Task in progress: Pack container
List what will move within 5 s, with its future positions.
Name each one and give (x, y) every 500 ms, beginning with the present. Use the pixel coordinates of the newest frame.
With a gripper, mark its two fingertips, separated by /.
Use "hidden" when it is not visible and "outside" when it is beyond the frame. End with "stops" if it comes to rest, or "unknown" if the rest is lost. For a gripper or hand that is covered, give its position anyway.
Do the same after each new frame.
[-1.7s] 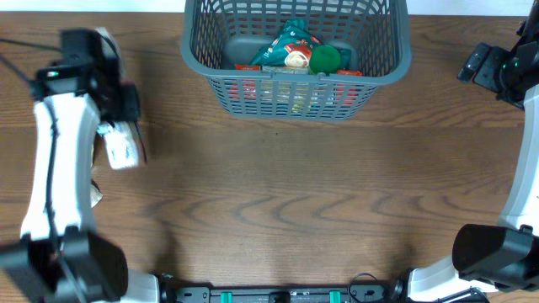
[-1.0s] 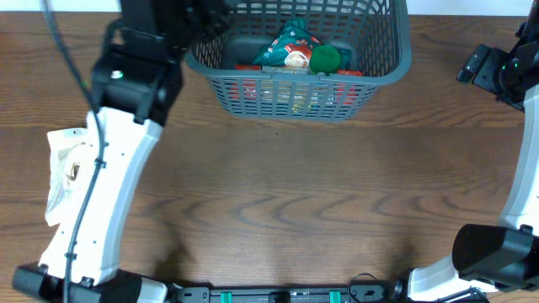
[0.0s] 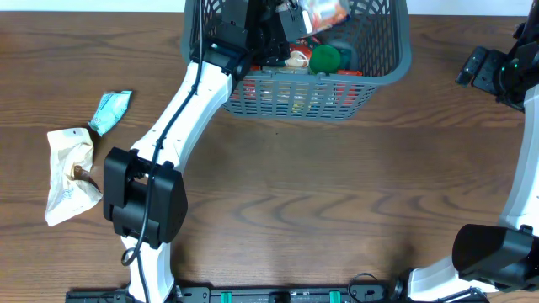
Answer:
Kleenex tissue multipack: (294, 17) (289, 24) (284, 30) (281, 35) stops
robot's left gripper: outside/(283, 35) outside/(280, 20) outside/(136, 6) (27, 64)/(84, 65) (74, 93)/(117, 100) (89, 110)/(127, 115) (82, 106)/(119, 111) (92, 115)/(126, 119) (90, 114)/(125, 118) (89, 114)/(124, 118) (106, 116)/(118, 118)
robot's right gripper: (471, 77)/(521, 99) (471, 79)/(520, 101) (470, 79)/(519, 100) (470, 79)/(519, 101) (469, 81)/(519, 103) (468, 84)/(518, 106) (467, 88)/(517, 109) (467, 88)/(517, 110) stops

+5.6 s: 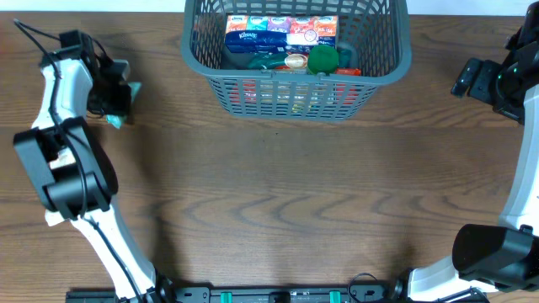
small light teal packet: (122, 104) (137, 41) (257, 14) (266, 35) hidden (231, 61) stops
robot's left gripper: (118, 108)/(126, 109) (106, 21)/(117, 24) (234, 3)/(239, 12) (244, 40)/(248, 50) (237, 25)/(254, 62) outside/(242, 15) (20, 30)/(85, 44) outside/(27, 124) (28, 173)/(74, 159) (39, 170)/(84, 168) (54, 175)/(94, 174)
robot's right gripper: (464, 91)/(514, 112) (464, 91)/(514, 112) (463, 93)/(513, 114) (463, 93)/(513, 114) (463, 94)/(513, 114) (463, 94)/(513, 115) (463, 95)/(513, 114) (466, 85)/(516, 105) (464, 79)/(513, 98) stops

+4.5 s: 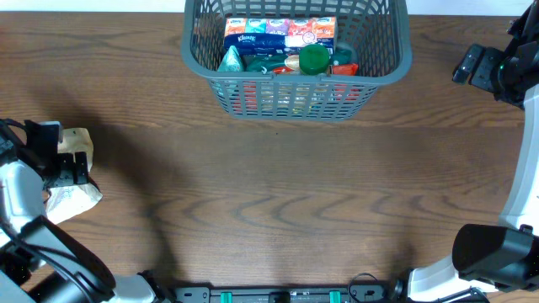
crumpled white pouch: (72, 176) (72, 176) (72, 176) (74, 162) (96, 119) (179, 29) (321, 24) (291, 34) (286, 32) (274, 35) (274, 35)
robot's left gripper: (39, 169)/(84, 168) (54, 175)/(94, 174) (65, 175)/(89, 174) (76, 175)/(79, 174) (85, 111)/(89, 111) outside (295, 24)/(295, 29) (288, 22)/(292, 58) (279, 11)/(286, 53) outside/(248, 2) (25, 23)/(92, 28)
robot's right gripper: (465, 74)/(515, 93) (465, 75)/(514, 95) (464, 77)/(513, 96) (464, 77)/(514, 96) (464, 77)/(514, 96) (464, 78)/(514, 95) (462, 82)/(513, 99) (461, 85)/(512, 102) (461, 85)/(512, 102) (461, 85)/(512, 102) (472, 53)/(525, 65)

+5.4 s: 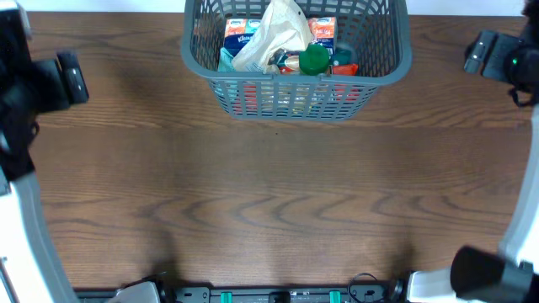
robot's left gripper: (0, 74)/(71, 68) (58, 138)/(119, 134) (88, 163)/(144, 164) stops
robot's right gripper: (480, 52)/(536, 68) (446, 118)/(499, 134) (415, 169)/(464, 181) (412, 173)/(461, 184) (399, 175)/(449, 179) (401, 176)/(453, 180) (393, 180)/(442, 182) (381, 166)/(428, 166) (380, 169)/(425, 170) (378, 170)/(423, 169) (372, 173)/(418, 167)

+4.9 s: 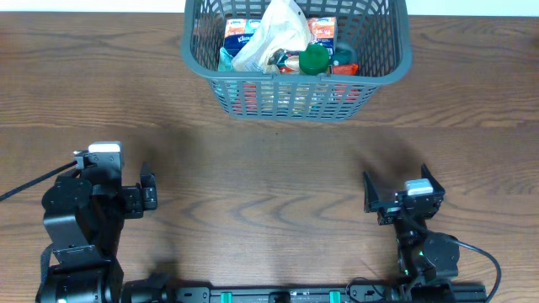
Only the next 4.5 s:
robot's left gripper: (88, 163)/(144, 163) (88, 163)/(144, 163) (88, 163)/(144, 163) (101, 187)/(156, 190) (125, 171)/(177, 176) (136, 161)/(185, 165) (153, 166)/(198, 175) (163, 166)/(206, 179) stops

